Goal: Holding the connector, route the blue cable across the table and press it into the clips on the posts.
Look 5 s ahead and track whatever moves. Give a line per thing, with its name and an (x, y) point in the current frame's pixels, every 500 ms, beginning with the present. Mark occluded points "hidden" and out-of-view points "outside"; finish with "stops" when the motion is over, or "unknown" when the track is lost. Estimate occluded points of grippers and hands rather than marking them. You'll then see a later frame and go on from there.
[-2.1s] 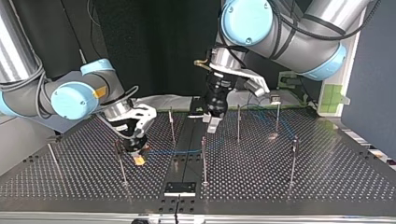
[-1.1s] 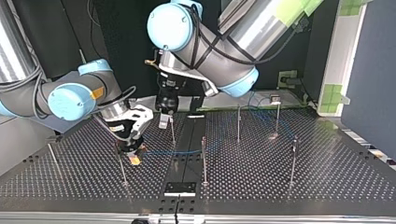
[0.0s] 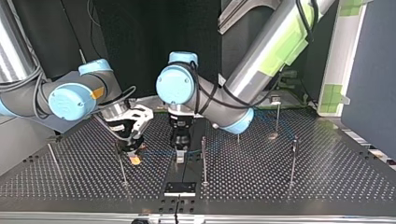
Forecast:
blue cable with connector: (234, 121) (234, 121) (234, 121) (233, 121) (230, 121) (227, 120) (226, 119) (226, 118) (226, 118) (226, 120) (224, 122)
robot's left gripper: (180, 156) (184, 159) (186, 158) (189, 149) (188, 137) (187, 127) (187, 114) (188, 105) (186, 110) (185, 116) (188, 126)
robot's right gripper: (140, 155) (140, 155) (140, 155) (143, 151) (145, 137) (145, 126) (146, 115) (151, 105) (148, 107) (146, 112) (140, 114)

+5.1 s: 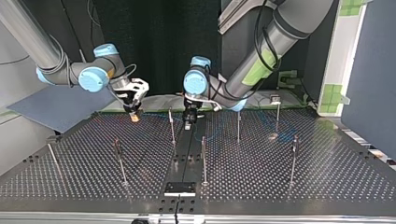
robot's left gripper: (188, 128) (189, 131) (187, 124) (183, 116) (171, 100) (154, 100) (154, 102) (153, 110) (156, 111) (156, 111) (151, 120)
robot's right gripper: (139, 115) (133, 116) (133, 116) (130, 115) (126, 115) stops

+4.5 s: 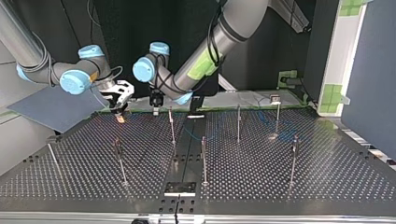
blue cable with connector: (220, 123) (220, 123) (219, 124) (217, 126) (212, 130) (209, 131) (207, 132) (206, 134) stops
robot's left gripper: (156, 111) (151, 120) (150, 119) (149, 121) (141, 130) (133, 129) (128, 131) (136, 147) (138, 157) (141, 157) (145, 147)
robot's right gripper: (125, 116) (125, 116) (121, 119) (115, 125) (98, 136) (92, 138) (92, 139) (89, 141) (88, 142) stops

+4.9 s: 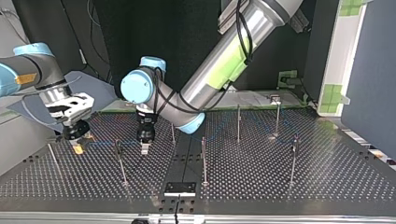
robot's left gripper: (144, 149) (146, 138) (140, 129) (135, 128) (137, 125) (155, 113) (164, 103) (176, 91) (186, 79) (198, 66) (208, 57)

